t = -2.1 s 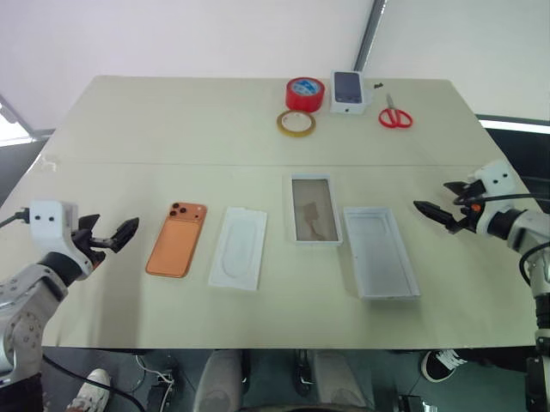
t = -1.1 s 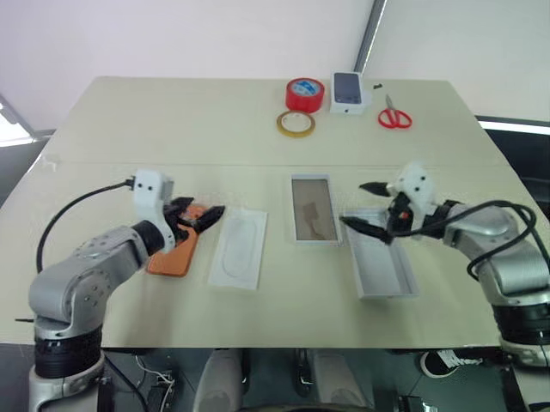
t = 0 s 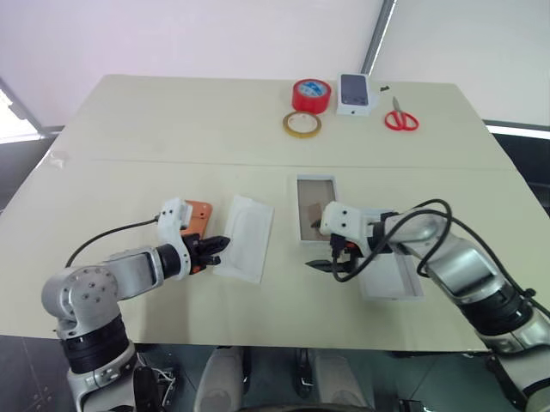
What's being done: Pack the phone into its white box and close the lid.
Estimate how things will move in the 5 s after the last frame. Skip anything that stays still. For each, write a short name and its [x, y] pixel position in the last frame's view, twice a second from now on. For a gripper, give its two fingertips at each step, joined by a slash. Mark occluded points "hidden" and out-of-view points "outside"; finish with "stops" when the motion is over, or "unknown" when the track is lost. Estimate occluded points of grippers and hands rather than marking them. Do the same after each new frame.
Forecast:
orange phone: [176, 239] [176, 239] [176, 239] [176, 239] [176, 239] [176, 239] [176, 239] [176, 239] [176, 239] [201, 238] [201, 233]
white insert tray: [245, 239] [255, 219] [270, 204] [277, 211] [281, 218] [285, 225] [288, 229] [286, 223] stops
white box base with brown interior: [315, 210] [300, 222] [286, 232] [289, 228] [288, 228] [287, 228] [286, 227] stops
left gripper: [230, 239]/[221, 259] [241, 220]/[232, 240] [256, 208]/[248, 226] [261, 216]/[256, 233] [248, 230]/[236, 234] [235, 244]/[216, 236] [220, 255]/[196, 237] [197, 250]/[172, 233] [171, 237]/[155, 244] [208, 242]/[185, 246] [217, 240]/[194, 254]
right gripper: [305, 264]/[310, 226] [291, 267]/[295, 248] [283, 271]/[285, 256] [317, 258]/[319, 227] [305, 244]/[307, 222] [294, 230]/[294, 216] [282, 216]/[282, 209] [271, 207]/[270, 200] [226, 246]/[226, 240] [219, 251]/[219, 245] [219, 251]/[219, 244]

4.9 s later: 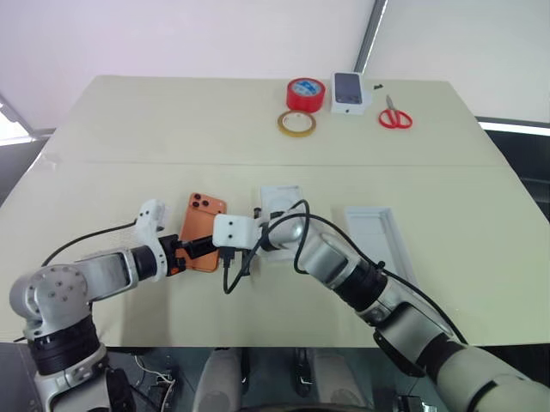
orange phone: [202, 233] [198, 235] [205, 233] [244, 217] [279, 209] [286, 213] [292, 217] [291, 218] [290, 218] [289, 219] [296, 220]
white insert tray: [284, 222] [284, 222] [284, 222] [286, 222] [290, 221] [297, 221] [303, 220] [301, 219] [298, 219] stops
white box base with brown interior: [284, 224] [284, 224] [284, 224] [286, 224] [290, 223] [297, 222] [303, 221] [301, 221] [298, 221] stops
left gripper: [220, 241]/[194, 255] [207, 236]/[192, 249] [205, 235]/[194, 246] [242, 218]/[233, 230] [276, 209]/[269, 221] [289, 212]/[276, 222] [302, 214]/[284, 223] [252, 239]/[227, 234] [210, 239]/[185, 216] [221, 239]/[202, 209] [223, 245]/[205, 214]
right gripper: [219, 251]/[219, 245] [220, 251]/[220, 244] [235, 240]/[235, 233] [276, 218]/[277, 213] [308, 200]/[310, 196] [309, 200]/[311, 196] [309, 200]/[311, 196] [310, 202]/[312, 198] [268, 215]/[269, 210] [260, 221]/[260, 216] [269, 224]/[270, 219]

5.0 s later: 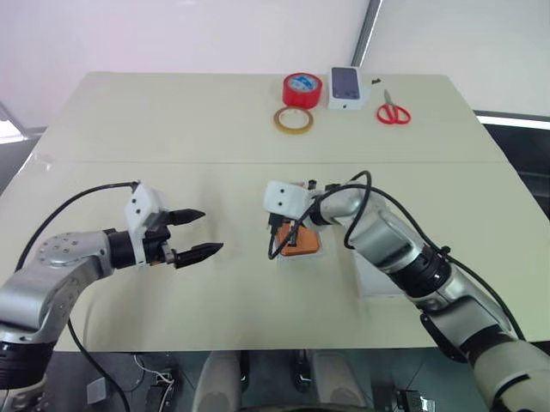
orange phone: [296, 220] [296, 219] [299, 223] [303, 229] [330, 251] [333, 253] stops
white insert tray: [297, 220] [297, 220] [300, 224] [303, 230] [330, 251] [333, 254] stops
white box base with brown interior: [297, 221] [297, 221] [300, 226] [303, 232] [330, 252] [333, 255] stops
white box lid with orange phone picture: [381, 252] [381, 252] [382, 253] [384, 253] [398, 255] [400, 255] [403, 255] [404, 255] [402, 251] [400, 246] [379, 244]
left gripper: [223, 245]/[205, 214] [232, 207]/[221, 196] [258, 221]/[255, 216] [284, 242]/[282, 237] [307, 261]/[304, 255] [310, 264]/[308, 258] [310, 253]/[307, 247] [308, 245]/[306, 239] [299, 250]/[297, 243] [289, 255]/[288, 247] [281, 249]/[280, 242]
right gripper: [269, 224]/[270, 219] [311, 201]/[312, 196] [320, 221]/[321, 216] [325, 244]/[326, 238] [352, 270]/[352, 264] [356, 270]/[356, 263] [368, 248]/[370, 242] [376, 239]/[378, 233] [376, 249]/[377, 242] [377, 259]/[375, 250] [358, 256]/[358, 248]

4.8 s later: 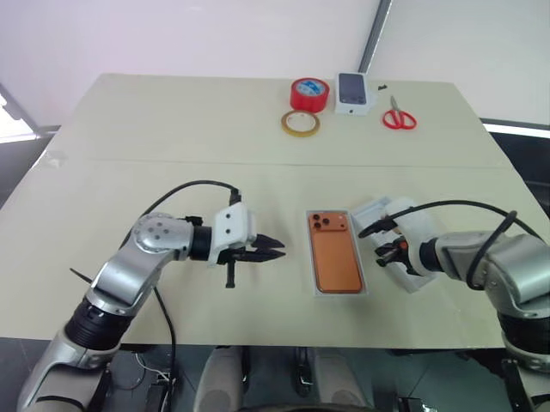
white box lid with orange phone picture: [400, 244] [349, 243] [298, 243] [300, 248] [318, 254] [323, 254] [327, 251] [332, 249] [336, 249] stops
left gripper: [286, 253]/[285, 246] [272, 242]/[271, 235] [258, 231]/[257, 224] [278, 233]/[278, 225] [300, 232]/[302, 223] [285, 255]/[285, 247] [292, 253]/[291, 246] [303, 243]/[301, 236] [307, 246]/[305, 239] [309, 247]/[308, 240] [308, 239]/[306, 233]
right gripper: [376, 262]/[375, 251] [331, 247]/[333, 244] [286, 232]/[290, 237] [308, 225]/[312, 228] [354, 219]/[356, 215] [363, 233]/[365, 228] [356, 250]/[357, 244] [359, 251]/[359, 245] [362, 249]/[363, 244] stops

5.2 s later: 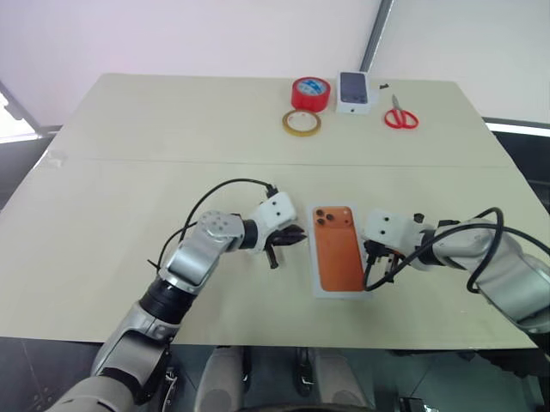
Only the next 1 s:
left gripper: [308, 236]/[305, 230] [314, 197]/[311, 191] [319, 220]/[316, 215]
right gripper: [364, 247]/[365, 242] [372, 257]/[374, 253] [362, 266]/[363, 262]

